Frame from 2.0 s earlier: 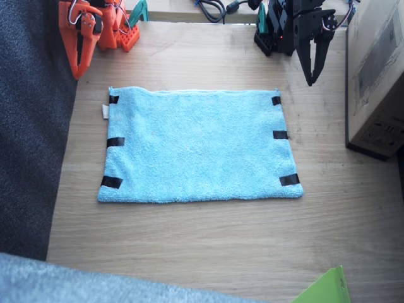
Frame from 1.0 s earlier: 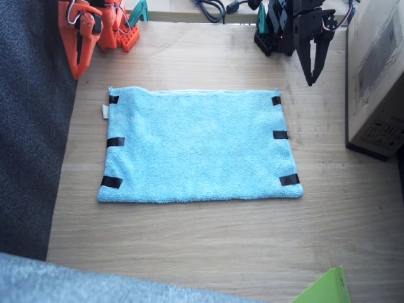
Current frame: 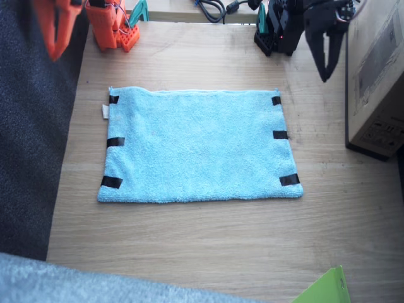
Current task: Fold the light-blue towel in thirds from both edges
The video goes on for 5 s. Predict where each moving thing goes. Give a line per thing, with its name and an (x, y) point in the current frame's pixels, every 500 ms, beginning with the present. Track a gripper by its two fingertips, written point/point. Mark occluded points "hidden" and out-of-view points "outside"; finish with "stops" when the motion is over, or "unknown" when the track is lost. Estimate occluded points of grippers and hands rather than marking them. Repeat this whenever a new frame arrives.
left gripper: (53, 60)/(56, 59) (78, 115)/(81, 114) (89, 125)/(107, 124) (98, 129)/(119, 127) (99, 130)/(119, 127) (99, 129)/(119, 126) stops
right gripper: (324, 82)/(327, 80) (322, 102)/(326, 100) (309, 108)/(324, 108) (302, 108)/(322, 109) (289, 108)/(313, 111) (281, 114)/(303, 117) (278, 118)/(301, 122) (279, 119)/(301, 123) (278, 120)/(301, 124) stops

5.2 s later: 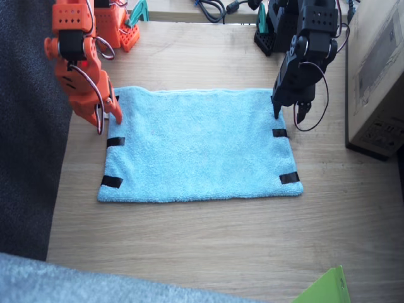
light-blue towel: (198, 145) (198, 145) (197, 144) (197, 143) (198, 142) (200, 143) (205, 143) (211, 143) (215, 143) (218, 142) (220, 141)
left gripper: (100, 128)/(120, 124) (103, 128)/(116, 125) (105, 129)/(112, 126) (108, 127)/(112, 125) (111, 124)/(115, 123) (117, 115)/(121, 113) (130, 107)/(134, 104) (147, 105)/(152, 100) (156, 108)/(165, 100) (165, 112)/(178, 100) (156, 115)/(173, 102)
right gripper: (276, 119)/(297, 123) (276, 118)/(290, 119) (275, 117)/(282, 116) (275, 116)/(279, 114) (275, 116)/(279, 114) (275, 117)/(279, 115) (275, 117)/(279, 115) (275, 117)/(278, 115) (275, 116)/(278, 115) (275, 116)/(278, 114) (275, 113)/(279, 111)

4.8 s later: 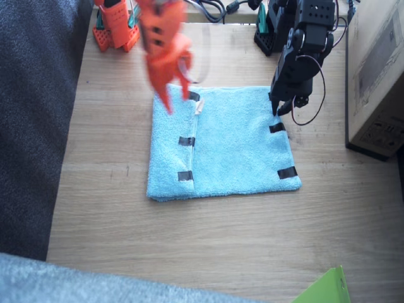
light-blue towel: (220, 142) (220, 141) (221, 139) (221, 137) (215, 139) (206, 140) (199, 139) (195, 138) stops
left gripper: (170, 114)/(186, 100) (135, 116)/(154, 105) (100, 119)/(122, 111) (94, 120)/(116, 112) (95, 120)/(117, 111) (92, 116)/(115, 109) (88, 111)/(111, 104) (86, 106)/(109, 99) (84, 101)/(106, 95) (80, 94)/(104, 89) (79, 90)/(96, 86)
right gripper: (275, 116)/(278, 114) (276, 108)/(280, 106) (277, 100)/(282, 98) (267, 89)/(272, 88) (246, 88)/(251, 88) (224, 91)/(228, 92) (206, 92)/(210, 94) (196, 92)/(200, 97) (193, 94)/(200, 106) (234, 92)/(249, 110) (268, 89)/(280, 101)

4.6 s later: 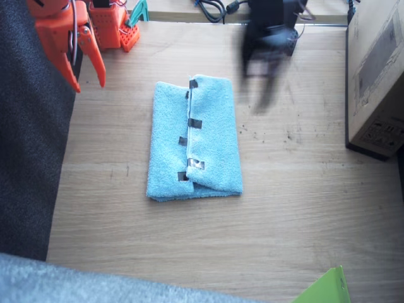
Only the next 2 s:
left gripper: (79, 92)/(103, 87) (79, 89)/(94, 86) (79, 86)/(86, 84) (82, 86)/(84, 85) (79, 84)/(81, 83)
right gripper: (244, 92)/(261, 110) (273, 89)/(285, 98) (303, 86)/(309, 86) (307, 88)/(311, 85) (308, 87)/(312, 84)

